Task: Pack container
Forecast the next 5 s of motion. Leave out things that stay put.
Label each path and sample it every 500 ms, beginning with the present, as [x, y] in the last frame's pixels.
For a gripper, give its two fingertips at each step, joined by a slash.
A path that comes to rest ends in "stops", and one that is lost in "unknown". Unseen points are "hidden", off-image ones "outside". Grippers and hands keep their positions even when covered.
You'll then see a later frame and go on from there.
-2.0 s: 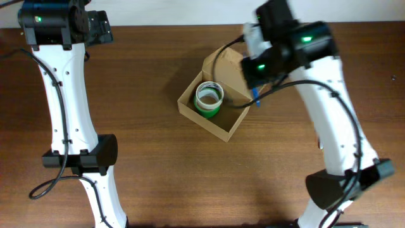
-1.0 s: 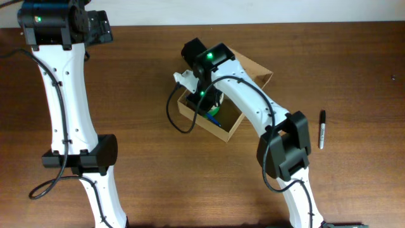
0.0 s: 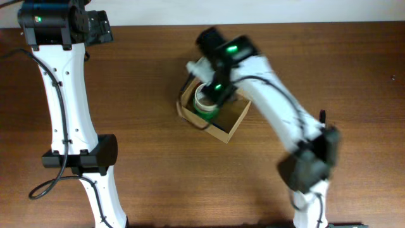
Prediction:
white marker with black cap: [322, 129] [322, 129] [322, 129] [322, 129] [322, 129] [322, 129] [323, 130] [322, 112] [302, 79] [231, 90] [212, 103]
robot's right gripper: [213, 102]/[220, 95] [353, 57]/[380, 55] [339, 85]/[353, 87] [319, 114]/[330, 116] [313, 119]/[324, 121] [317, 125]/[329, 129] [321, 132]/[323, 133] [318, 134]/[319, 134] [306, 80]/[306, 80] [221, 91]/[221, 91] [211, 103]/[211, 103]

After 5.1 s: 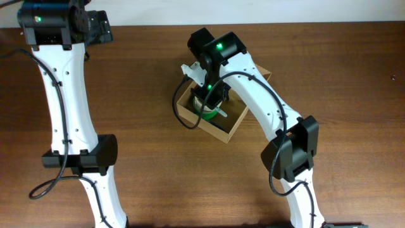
white marker with black cap: [210, 105] [208, 110] [206, 114] hidden hidden hidden hidden hidden hidden hidden hidden
cardboard box with hinged lid: [223, 94] [223, 94] [223, 94] [223, 94] [223, 94] [223, 94] [223, 94] [219, 92] [208, 89] stops
white tape roll: [208, 97] [208, 97] [208, 97] [208, 97] [208, 97] [208, 97] [208, 97] [206, 97] [198, 98] stops
green tape roll: [206, 104] [206, 104] [206, 104] [206, 104] [206, 104] [206, 104] [206, 104] [205, 105] [199, 105] stops
robot's left gripper: [58, 40]/[99, 33] [58, 40]/[99, 33] [58, 40]/[99, 33] [58, 40]/[99, 33] [58, 40]/[99, 33] [76, 40]/[115, 32] [104, 38]/[105, 38] [111, 54]/[111, 54] [112, 55]/[113, 55] [153, 64]/[153, 64] [169, 77]/[169, 77]
robot's right gripper: [210, 103]/[210, 103] [207, 109]/[207, 109] [205, 114]/[205, 114] [203, 120]/[209, 114] [254, 71]/[269, 64] [320, 68]/[321, 68] [291, 91]/[291, 91] [261, 83]/[261, 83] [237, 80]/[237, 80] [256, 80]/[256, 80] [246, 77]/[246, 77]

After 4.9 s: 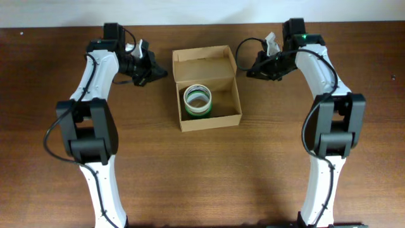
cardboard box with hinged lid: [207, 89] [207, 89] [207, 88] [206, 85] [204, 83] [203, 85] [205, 94] [207, 104] stops
robot's left gripper: [168, 74]/[168, 74] [175, 73]/[175, 73] [178, 68]/[178, 68] [178, 64]/[178, 64] [180, 49]/[180, 49] [195, 44]/[195, 44] [190, 51]/[190, 51] [188, 78]/[188, 78] [183, 95]/[183, 95] [173, 91]/[173, 91] [179, 109]/[179, 109]
robot's right gripper: [248, 75]/[248, 75] [242, 75]/[242, 75] [240, 69]/[240, 69] [231, 64]/[231, 64] [227, 60]/[227, 60] [227, 49]/[227, 49] [227, 59]/[227, 59] [228, 70]/[228, 70] [229, 72]/[229, 72] [237, 97]/[237, 97] [235, 112]/[235, 112]

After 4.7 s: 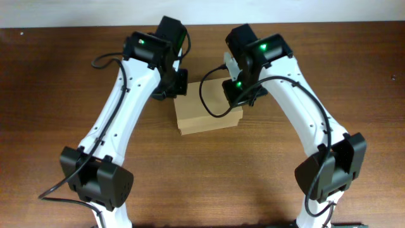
robot's left gripper: [174, 94]/[174, 94] [179, 113]/[179, 113] [181, 110]/[181, 110] [181, 112]/[181, 112] [180, 107]/[180, 107] [162, 101]/[162, 101] [160, 96]/[160, 96] [164, 95]/[164, 95] [158, 100]/[158, 100] [117, 51]/[117, 51] [61, 14]/[61, 14]
robot's right gripper: [235, 103]/[235, 103] [235, 115]/[235, 114] [237, 115]/[237, 114] [241, 107]/[241, 107] [241, 107]/[241, 107] [254, 101]/[254, 101] [249, 112]/[249, 112] [239, 123]/[239, 123] [253, 110]/[253, 110] [292, 53]/[293, 53] [376, 20]/[380, 20]

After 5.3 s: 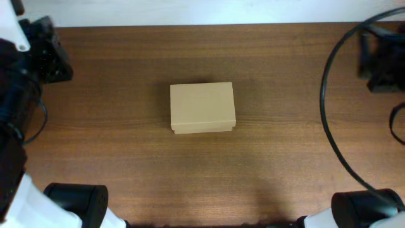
robot's left gripper: [32, 25]/[56, 21] [23, 27]/[82, 19] [23, 28]/[83, 19] [23, 28]/[83, 19] [23, 28]/[83, 20] [23, 28]/[83, 20] [23, 28]/[83, 20] [23, 28]/[83, 20] [40, 67]/[94, 60] [70, 84]/[113, 77] [88, 129]/[124, 122]
robot's right gripper: [356, 29]/[399, 28] [343, 31]/[400, 31] [343, 31]/[400, 31] [356, 77]/outside [304, 140]/[344, 140] [286, 154]/[319, 154] [280, 160]/[311, 160] stops

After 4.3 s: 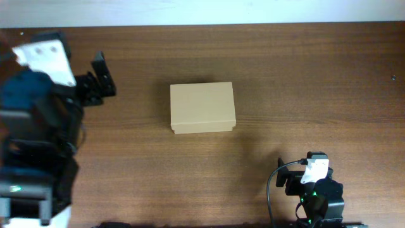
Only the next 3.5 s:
robot's left gripper: [51, 63]/[100, 55] [81, 115]/[120, 107] [94, 141]/[128, 134] [95, 149]/[127, 141] stops

